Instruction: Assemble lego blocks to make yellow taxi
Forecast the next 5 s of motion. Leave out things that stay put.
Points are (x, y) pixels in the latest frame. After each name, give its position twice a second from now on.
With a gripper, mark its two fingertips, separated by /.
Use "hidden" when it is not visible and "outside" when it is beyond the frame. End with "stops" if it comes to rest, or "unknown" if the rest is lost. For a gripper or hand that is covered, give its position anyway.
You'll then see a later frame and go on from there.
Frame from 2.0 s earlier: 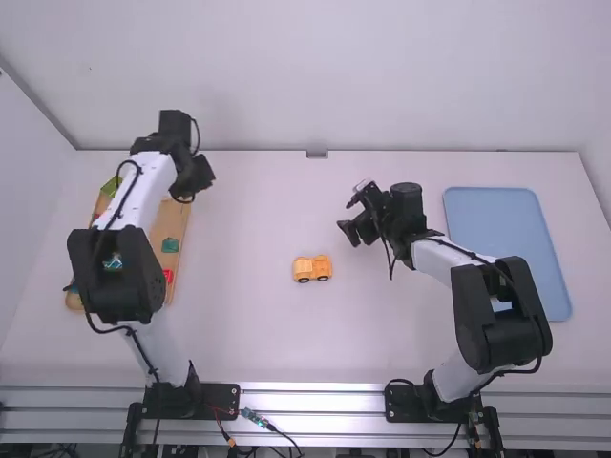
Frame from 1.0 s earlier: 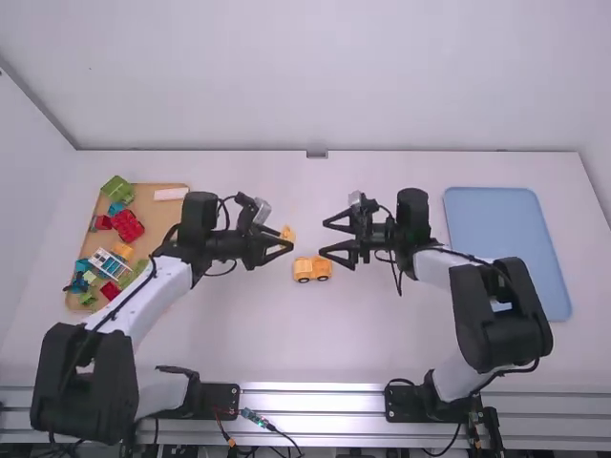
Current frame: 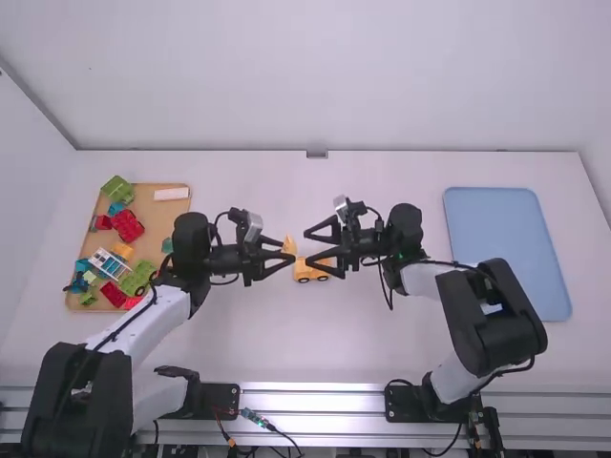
small yellow lego block: (289, 247) (297, 239) (311, 241) (311, 241) (311, 240) (311, 240) (310, 240) (321, 231) (335, 224) (358, 233) (373, 252)
robot's left gripper: (291, 248)/(294, 256) (300, 240)/(301, 247) (313, 245)/(314, 252) (313, 245)/(314, 252) (313, 244)/(314, 251) (313, 244)/(314, 251) (314, 243)/(314, 250) (312, 233)/(316, 261) (306, 233)/(316, 256) (295, 229)/(313, 247) (282, 237)/(305, 257)
robot's right gripper: (306, 260)/(305, 234) (308, 260)/(306, 232) (307, 253)/(307, 230) (309, 246)/(309, 233) (309, 247)/(308, 234) (311, 244)/(311, 234) (311, 242)/(311, 237) (310, 243)/(309, 236) (336, 217)/(338, 213) (358, 229)/(367, 229) (368, 246)/(377, 245)

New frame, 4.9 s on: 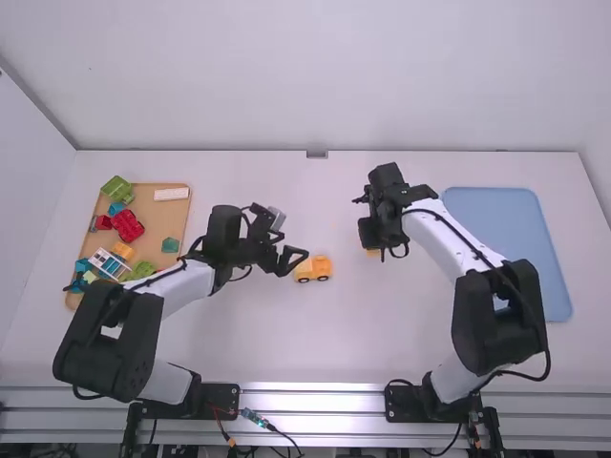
small yellow lego block: (373, 247) (374, 269) (361, 266) (360, 265) (358, 264) (359, 262) (357, 258) (359, 266) stops
robot's left gripper: (284, 235)/(307, 253) (266, 228)/(292, 253) (262, 233)/(288, 261) (261, 233)/(287, 261) (261, 233)/(287, 261) (261, 234)/(286, 261) (261, 234)/(286, 262) (261, 234)/(286, 261) (260, 234)/(287, 261) (261, 229)/(288, 256) (265, 235)/(287, 267)
robot's right gripper: (367, 242)/(376, 241) (369, 265)/(378, 264) (355, 261)/(364, 259) (352, 258)/(361, 257) (352, 258)/(361, 257) (357, 257)/(365, 260) (359, 252)/(361, 260) (361, 256)/(369, 281) (366, 254)/(378, 286) (385, 227)/(399, 244) (369, 213)/(391, 218)

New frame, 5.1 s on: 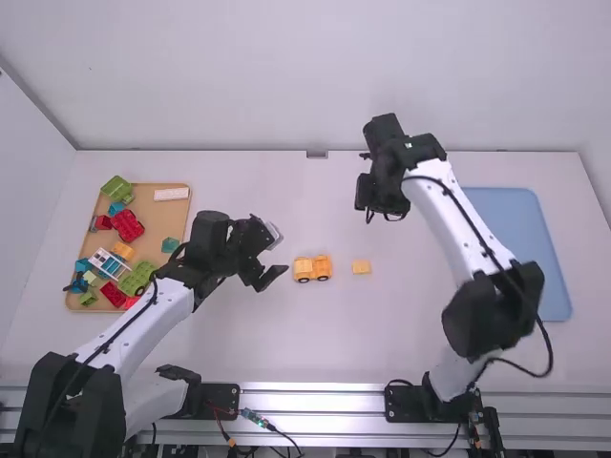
robot's left gripper: (264, 234)/(286, 267) (264, 232)/(286, 265) (280, 237)/(293, 276) (299, 245)/(303, 285) (303, 246)/(308, 282) (304, 248)/(309, 284) stops
robot's right gripper: (363, 206)/(387, 209) (363, 215)/(404, 214) (358, 234)/(388, 209) (362, 263)/(374, 228) (357, 274)/(364, 238) (356, 280)/(360, 245) (360, 279)/(361, 243) (360, 282)/(356, 248) stops

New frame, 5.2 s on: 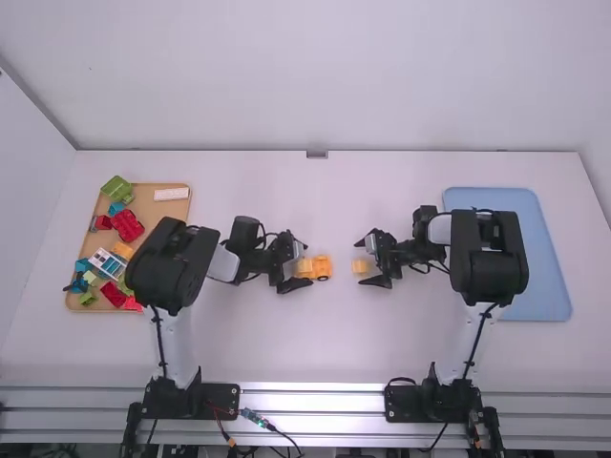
robot's left gripper: (308, 248)/(313, 281) (308, 254)/(313, 285) (309, 257)/(312, 282) (309, 257)/(312, 283) (309, 260)/(312, 279) stops
robot's right gripper: (359, 282)/(355, 247) (360, 280)/(356, 248) (360, 278)/(357, 249) (360, 275)/(358, 253) (359, 278)/(357, 257) (354, 277)/(352, 259) (360, 274)/(359, 257) (357, 279)/(357, 261) stops

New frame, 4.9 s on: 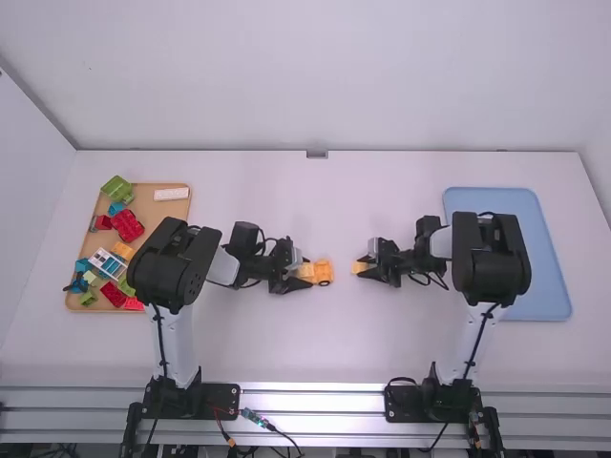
small yellow lego block: (360, 268) (349, 265) (336, 263) (325, 262) (322, 264) stops
robot's right gripper: (358, 273)/(358, 263) (345, 266)/(345, 257) (336, 269)/(335, 259) (324, 267)/(322, 257) (321, 269)/(320, 259) (319, 269)/(318, 260) (320, 272)/(319, 263) (319, 272)/(318, 262) (320, 288)/(316, 255) (333, 281)/(330, 247) (325, 257)/(325, 257)

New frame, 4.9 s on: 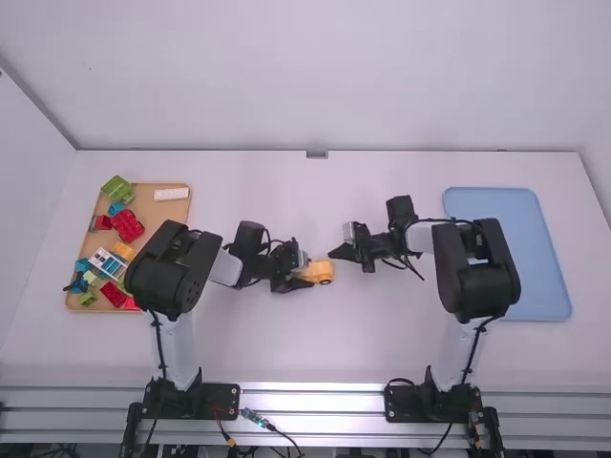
robot's left gripper: (310, 263)/(312, 283) (311, 262)/(313, 281) (310, 262)/(312, 282) (310, 262)/(312, 282) (310, 262)/(312, 282) (311, 257)/(313, 276) (312, 256)/(312, 276) (312, 248)/(312, 283) (288, 254)/(290, 289) (225, 182)/(254, 210) (94, 229)/(133, 209)
robot's right gripper: (329, 255)/(329, 255) (317, 264)/(317, 264) (318, 268)/(318, 268) (318, 269)/(318, 269) (328, 262)/(328, 262) (348, 245)/(352, 209) (345, 242)/(365, 217) (350, 239)/(372, 217) (353, 238)/(376, 216) (353, 236)/(376, 214) (351, 225)/(376, 204)

